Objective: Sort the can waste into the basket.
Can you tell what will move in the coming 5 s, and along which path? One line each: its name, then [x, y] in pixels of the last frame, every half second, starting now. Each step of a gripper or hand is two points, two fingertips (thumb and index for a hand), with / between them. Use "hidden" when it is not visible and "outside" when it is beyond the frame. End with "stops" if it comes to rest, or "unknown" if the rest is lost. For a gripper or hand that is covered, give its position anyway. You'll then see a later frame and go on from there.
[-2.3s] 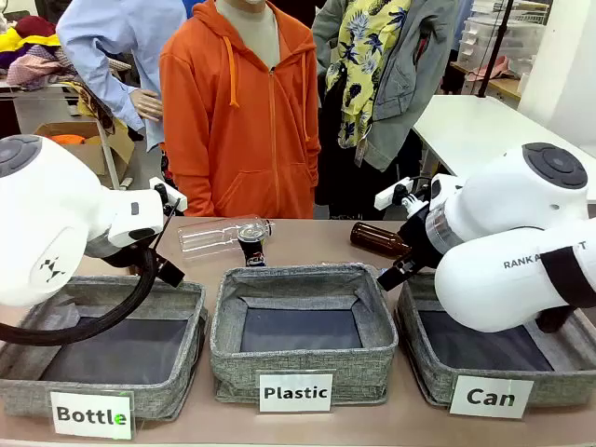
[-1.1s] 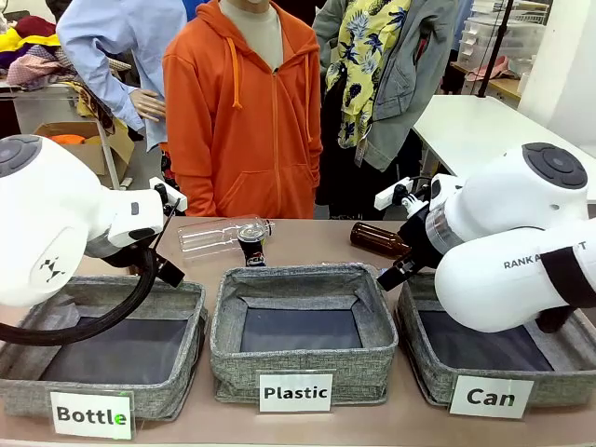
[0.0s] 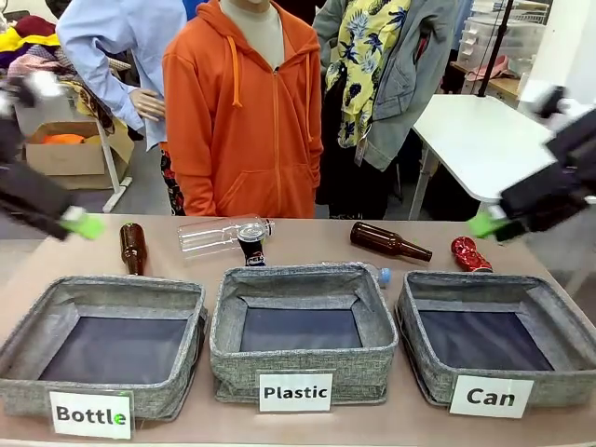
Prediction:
brown glass bottle: [389, 242] [389, 242] [389, 242] [389, 242] [389, 242] [389, 242] [389, 242] [370, 225] [339, 197] [286, 194] [172, 283]
hand on the left: outside outside outside outside outside [346, 174]/[348, 184] [373, 207]/[380, 219] [371, 212]/[376, 227] [339, 183]/[336, 201] [289, 178]/[276, 198] [190, 261]/[162, 279]
robot's left gripper: [98, 235]/[73, 235] outside outside outside [49, 232]/[42, 242] [153, 243]/[150, 229] [177, 229]/[172, 211] [171, 218]/[166, 196] [97, 211]/[97, 186] [147, 223]/[143, 198] outside
robot's right gripper: [496, 240]/[473, 229] [572, 266]/[575, 227] [561, 280]/[563, 239] [568, 278]/[571, 236] stops

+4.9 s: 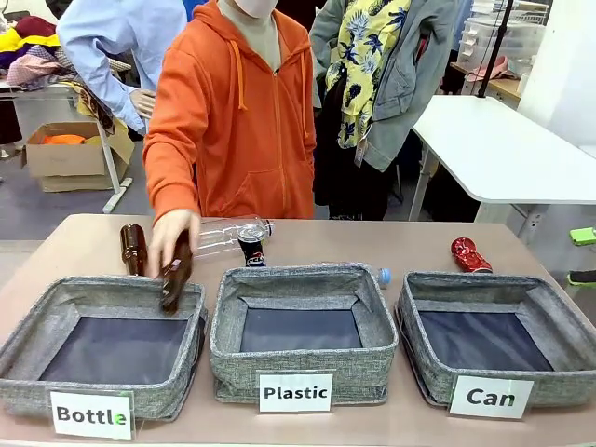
brown glass bottle: [177, 270] [150, 335] [159, 339] stops
small plastic bottle with blue cap: [353, 276] [353, 276] [353, 276] [353, 276] [353, 276] [353, 276] [353, 276] [353, 276] [352, 275] [346, 257] [339, 234]
hand on the left: [194, 250]/[168, 265] [174, 309]/[140, 335] [221, 209]/[208, 225] [262, 155]/[263, 165] [269, 163]/[274, 173] [273, 163]/[278, 173] [276, 162]/[281, 173] [277, 161]/[283, 171] [279, 160]/[285, 171] [281, 162]/[286, 173] [280, 163]/[286, 176]
hand on the right: outside outside outside outside outside outside outside outside [332, 261]/[339, 270] [332, 245]/[343, 255] [325, 224]/[353, 235]
robot's left gripper: outside outside outside [82, 223]/[79, 196] [188, 232]/[181, 201] [182, 226]/[174, 195] [196, 234]/[190, 205] [218, 249]/[213, 220] [229, 265]/[227, 237] [248, 262]/[245, 235] [262, 255]/[261, 237]

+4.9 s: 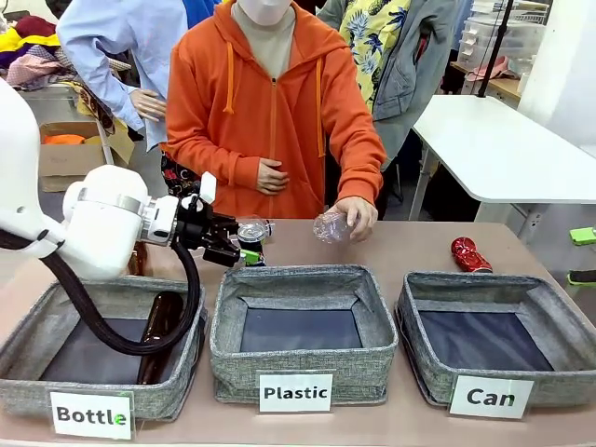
black Pepsi can: [252, 249] [251, 246] [247, 242] [213, 234] [208, 230] [236, 232] [264, 234] [369, 249] [474, 263] [493, 300] [495, 328]
small plastic bottle with blue cap: [339, 226] [341, 279] [311, 320] [293, 333] stops
grey fabric basket labelled Plastic: [303, 333] [303, 333] [303, 333] [302, 341] [301, 345] stops
hand on the left: [281, 163]/[287, 175] [275, 166]/[282, 177] [276, 166]/[283, 177] [282, 162]/[288, 174] [280, 161]/[286, 172] [272, 162]/[278, 173] [264, 164]/[270, 174] outside outside outside [148, 244]/[128, 252]
hand on the right: [327, 215]/[350, 225] [327, 256]/[352, 272] [338, 229]/[344, 240] [333, 211]/[336, 215] outside outside outside outside outside outside outside
robot's left gripper: [261, 256]/[259, 239] [264, 248]/[263, 241] [263, 247]/[262, 237] [243, 232]/[246, 222] [156, 237]/[169, 221] [159, 240]/[172, 224] [278, 240]/[285, 222] [459, 275]/[464, 258] [520, 286]/[522, 270] [510, 295]/[515, 258] [517, 297]/[523, 262]
robot's right gripper: [569, 278]/[571, 237] [569, 278]/[571, 237] [569, 278]/[571, 237] [569, 278]/[571, 237] [569, 278]/[571, 237] [569, 278]/[571, 237] [575, 280]/[576, 238] outside outside outside outside

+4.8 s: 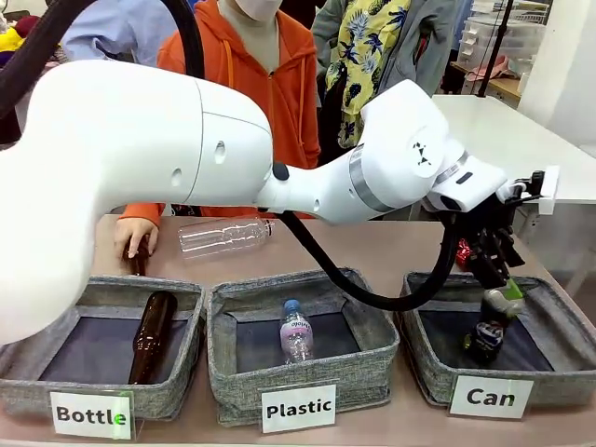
black Pepsi can: [492, 326] [501, 331] [510, 336] [516, 339] [509, 336] stops
brown glass bottle: [153, 339] [153, 339] [153, 339] [153, 339] [153, 339] [162, 339] stops
brown glass bottle: [134, 251] [132, 244] [131, 237] [128, 244] [120, 309] [126, 344] [124, 349] [114, 349] stops
hand on the left: [151, 251]/[131, 256] [145, 232]/[124, 246] [139, 212]/[117, 236] [134, 207]/[112, 236] [135, 261]/[118, 273] [159, 230]/[149, 239] outside [266, 160]/[273, 170] [265, 159]/[272, 170] [277, 161]/[283, 170] [244, 214]/[237, 223]
robot's left gripper: [517, 297]/[522, 268] [516, 296]/[523, 258] [505, 289]/[511, 252] [406, 265]/[413, 229] [384, 271]/[390, 233] [383, 271]/[389, 234] [352, 264]/[358, 231] [192, 241]/[191, 227] [17, 263]/[12, 286] [9, 259]/[1, 288] [11, 260]/[4, 287]
robot's right gripper: outside outside outside outside outside outside outside [560, 275]/[552, 237] [514, 297]/[514, 247] stops

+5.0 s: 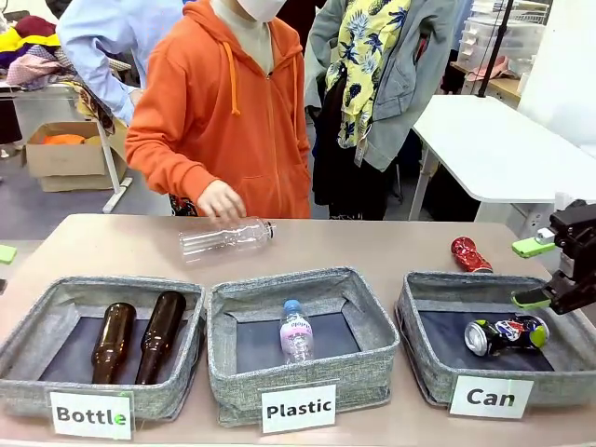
crushed red can: [471, 258] [471, 258] [471, 258] [471, 258] [471, 258] [471, 258] [471, 258] [471, 258] [470, 255] [468, 253] [479, 238]
small plastic bottle with blue cap: [296, 334] [296, 334] [296, 334] [298, 334] [300, 334] [312, 332] [321, 331] stops
large clear plastic bottle: [226, 238] [235, 227] [244, 216] [258, 243] [274, 278] [288, 308] stops
hand on the left: [244, 214]/[237, 223] [243, 208]/[233, 219] [241, 201]/[230, 216] [257, 224]/[244, 239] [276, 254]/[263, 269] [290, 244]/[281, 259] [288, 170]/[292, 178] [270, 171]/[276, 180] [273, 171]/[279, 179] [275, 170]/[281, 178] [278, 168]/[285, 177]
robot's right gripper: [516, 302]/[515, 251] [520, 289]/[499, 258] [533, 222]/[492, 225] [541, 221]/[495, 227] [526, 239]/[481, 242] [504, 250]/[467, 252] [486, 260]/[452, 260] [474, 272]/[450, 271] [465, 270]/[452, 270] [461, 270]/[453, 270] [473, 251]/[465, 252]

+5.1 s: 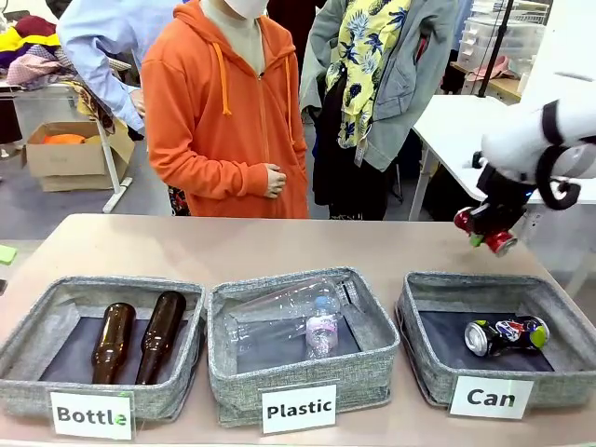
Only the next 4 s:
black Pepsi can: [507, 335] [507, 335] [507, 336] [511, 340] [515, 345] [519, 348] stops
crushed red can: [485, 231] [518, 246] [517, 283] [492, 303] [466, 324] [463, 333] stops
robot's right gripper: [481, 243]/[473, 245] [508, 263]/[508, 270] [511, 290]/[516, 298] [508, 275]/[525, 302] [506, 268]/[528, 302] [502, 268]/[520, 301] [509, 268]/[508, 262] [505, 262]/[506, 228] [508, 264]/[508, 235]

